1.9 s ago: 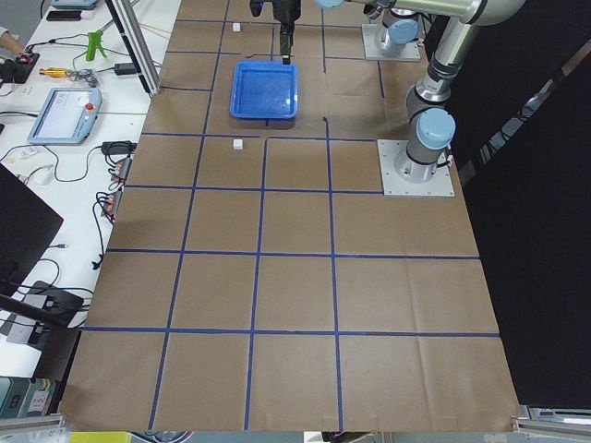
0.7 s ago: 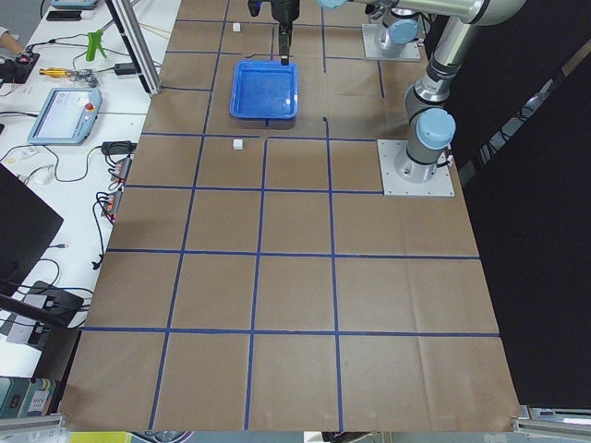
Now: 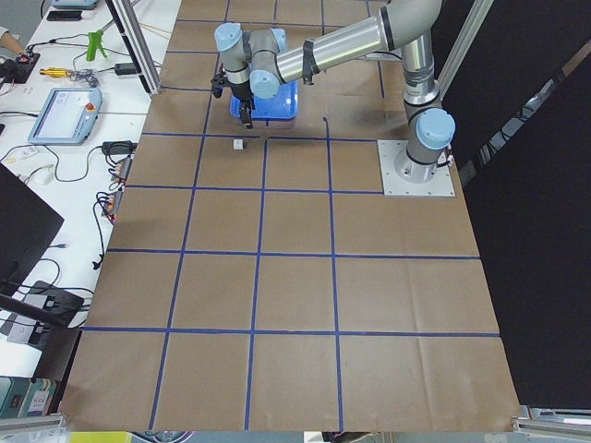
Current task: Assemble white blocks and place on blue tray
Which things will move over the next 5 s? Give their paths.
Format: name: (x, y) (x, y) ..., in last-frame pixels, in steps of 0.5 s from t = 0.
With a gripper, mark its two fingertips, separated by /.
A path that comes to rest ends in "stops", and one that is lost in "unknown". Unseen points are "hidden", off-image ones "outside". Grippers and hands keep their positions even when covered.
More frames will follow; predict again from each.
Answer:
white block: (237, 144) (237, 144) (237, 144) (237, 138) (237, 118) (249, 102) (268, 87) (270, 89) stops
robot's left gripper: (253, 124)/(255, 107) (236, 146)/(237, 129) (239, 152)/(241, 136) (238, 148)/(239, 141) (235, 129)/(239, 123) (257, 92)/(264, 88) (266, 89)/(274, 89) (266, 94)/(274, 94) (267, 95)/(275, 95) (261, 82)/(282, 83) (266, 57)/(289, 56)
robot's right gripper: outside outside outside (248, 12)/(230, 9) (248, 23)/(230, 20) (249, 25)/(231, 22) (249, 25)/(231, 23) (249, 26)/(232, 25) (247, 28)/(233, 27) (243, 29)/(236, 28) (241, 23)/(234, 22)

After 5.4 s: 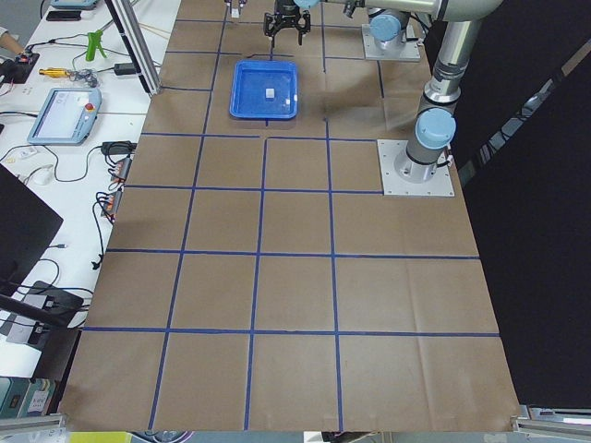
white block: (235, 13) (240, 28) (246, 42) (254, 58) (263, 73) (270, 84) stops
robot's left gripper: (274, 48)/(298, 46) (268, 51)/(286, 42) (269, 49)/(272, 35) (286, 50)/(285, 32) (289, 55)/(288, 36) stops
robot's right gripper: (240, 16)/(233, 15) (247, 25)/(239, 25) (252, 50)/(245, 49) (261, 74)/(253, 72) (270, 81)/(262, 79) (275, 87)/(267, 86) (276, 88)/(268, 87) stops

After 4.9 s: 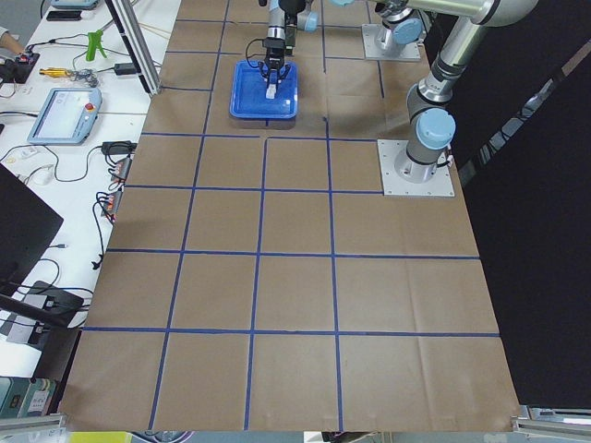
robot's right gripper: (277, 91)/(269, 90) (277, 91)/(269, 91) (276, 92)/(269, 91) (276, 92)/(269, 91) (277, 92)/(269, 91) (281, 92)/(266, 90) (279, 88)/(259, 85) (269, 81)/(251, 77) (271, 69)/(254, 64) (270, 41)/(258, 34) (278, 12)/(273, 1)

